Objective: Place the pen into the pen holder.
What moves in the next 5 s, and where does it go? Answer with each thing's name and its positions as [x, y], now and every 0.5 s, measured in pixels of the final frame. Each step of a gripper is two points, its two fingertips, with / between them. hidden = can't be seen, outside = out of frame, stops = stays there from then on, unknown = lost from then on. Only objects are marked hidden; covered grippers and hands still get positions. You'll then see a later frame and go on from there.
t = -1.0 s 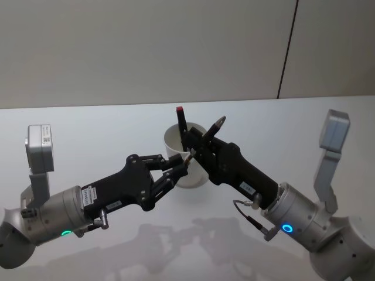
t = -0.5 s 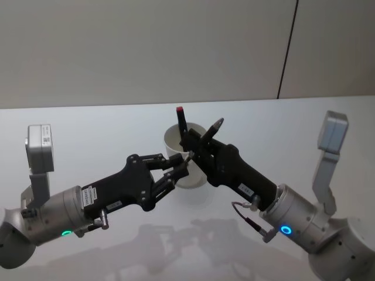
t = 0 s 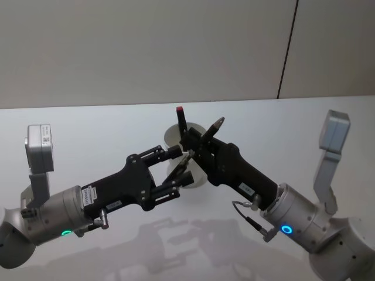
black pen with silver tip: [193, 152] [195, 151] [204, 148] [225, 137] [220, 129] [215, 121] [211, 113] [213, 109] [215, 106] [209, 108] [198, 141]
right gripper: [182, 139]/[190, 130] [183, 138]/[192, 129] [193, 135]/[201, 125] [213, 125]/[223, 115] [207, 117]/[217, 107] [202, 108]/[211, 99] [197, 101]/[207, 92] [200, 97]/[209, 89] [202, 94]/[211, 86] [197, 96]/[206, 89] [184, 102]/[203, 88]

